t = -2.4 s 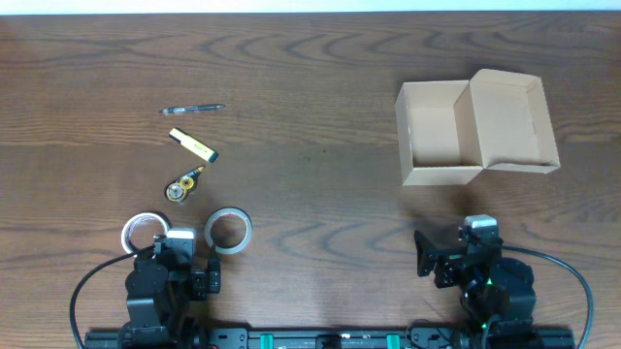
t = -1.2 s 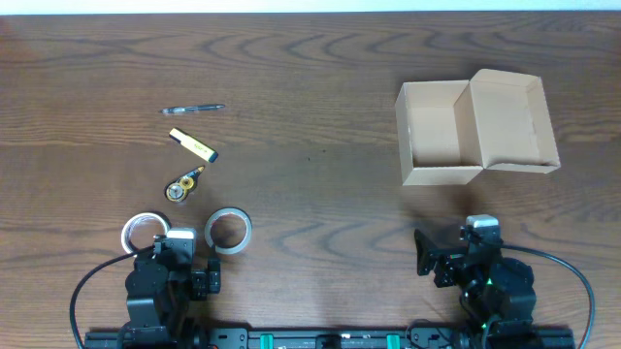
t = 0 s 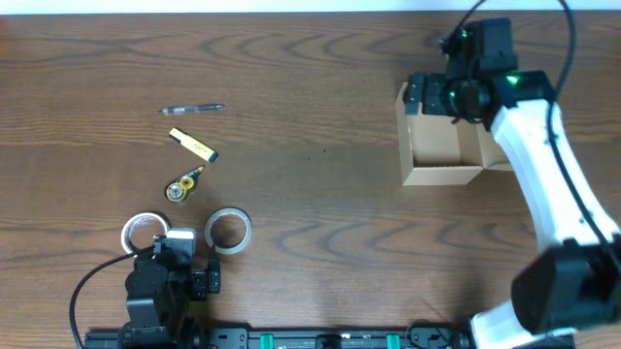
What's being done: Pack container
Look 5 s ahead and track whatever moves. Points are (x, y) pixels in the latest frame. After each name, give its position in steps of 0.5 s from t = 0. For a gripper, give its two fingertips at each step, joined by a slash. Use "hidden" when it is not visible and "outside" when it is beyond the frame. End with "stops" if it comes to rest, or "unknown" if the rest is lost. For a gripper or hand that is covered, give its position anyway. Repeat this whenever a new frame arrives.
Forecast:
open cardboard box: (476, 127) (476, 127) (470, 126) (399, 106) (331, 113) (326, 117) stops
robot's right gripper: (404, 94)/(451, 98) (387, 112)/(422, 115) (395, 119)/(395, 119) (337, 144)/(337, 144) (311, 170)/(311, 170) (309, 178)/(309, 177) (311, 186)/(313, 158) (309, 155)/(334, 103) (354, 148)/(393, 104) (413, 170)/(460, 134) (415, 232)/(460, 203)

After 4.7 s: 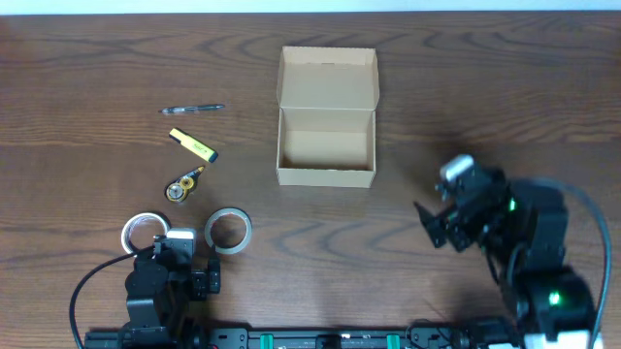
robot's left gripper: (164, 246)/(213, 250) (164, 246)/(213, 250) (164, 246)/(213, 250) (164, 246)/(213, 250) (161, 237)/(211, 241) (134, 224)/(183, 202) (131, 230)/(164, 191) (134, 257)/(150, 208) (161, 300)/(143, 256) (161, 282)/(138, 245) (156, 267)/(150, 257)
robot's right gripper: (416, 204)/(462, 171) (413, 242)/(456, 215) (424, 234)/(471, 212) stops

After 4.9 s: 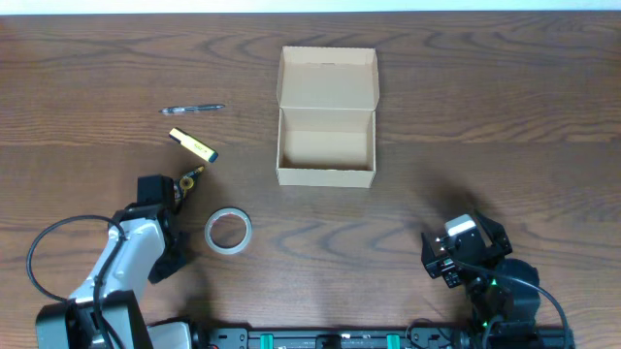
white tape roll: hidden hidden (172, 89) (300, 75) (334, 116) (326, 136) (318, 150) (315, 154) stops
robot's left gripper: (158, 271)/(148, 255) (146, 235)/(145, 234) (157, 108)/(158, 107) (281, 82)/(282, 81) (314, 120)/(315, 120) (305, 143)/(306, 143) (297, 138)/(310, 134) (203, 170)/(226, 140) (222, 259)/(229, 221) (233, 271)/(236, 234) (239, 255)/(239, 247)

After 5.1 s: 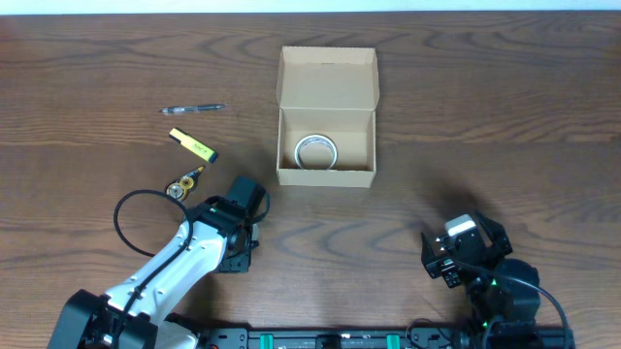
clear tape roll: (236, 230) (237, 227) (238, 226) (238, 224) (232, 212) (220, 192) (260, 118) (320, 104) (329, 130) (328, 140) (327, 146)
robot's left gripper: (239, 254)/(239, 248) (215, 236)/(215, 233) (223, 242)/(226, 216) (234, 249)/(236, 223) (241, 241)/(242, 238) (231, 223)/(231, 222) (238, 118)/(238, 117) (307, 119)/(307, 118) (311, 144)/(312, 144) (309, 150)/(313, 148) (304, 149)/(321, 140)

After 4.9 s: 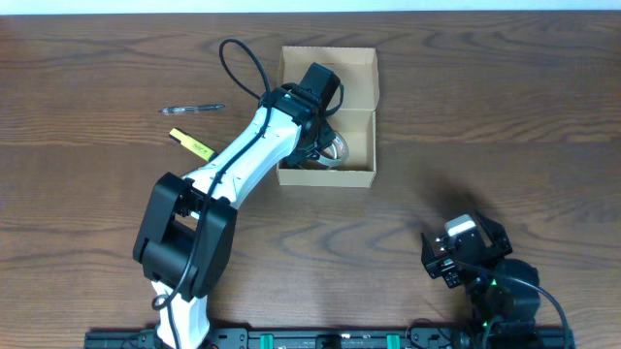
robot's left gripper: (305, 151)/(318, 143) (234, 130)/(257, 103) (176, 207)/(173, 163) (180, 195)/(163, 153) (176, 201)/(159, 162) (187, 200)/(170, 164) (186, 199)/(171, 171) (186, 192)/(178, 178) (185, 191)/(178, 178) (187, 198)/(176, 177) (184, 200)/(174, 180)

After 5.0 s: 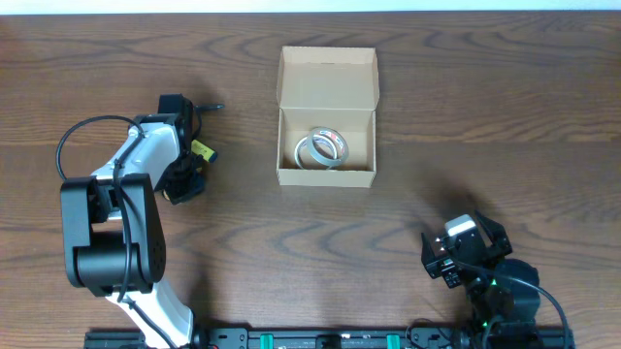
yellow and black correction tape dispenser: (180, 184) (180, 185) (175, 178) (176, 175) (180, 167) hidden hidden hidden hidden hidden hidden
robot's left gripper: (184, 200)/(174, 180) (181, 197)/(173, 183) (174, 189)/(165, 174) (177, 184)/(170, 170) (168, 186)/(164, 171) (177, 141)/(178, 125) (232, 109)/(238, 94) (281, 118)/(292, 104) (311, 140)/(322, 129) (311, 145)/(323, 134) (308, 148)/(326, 131)

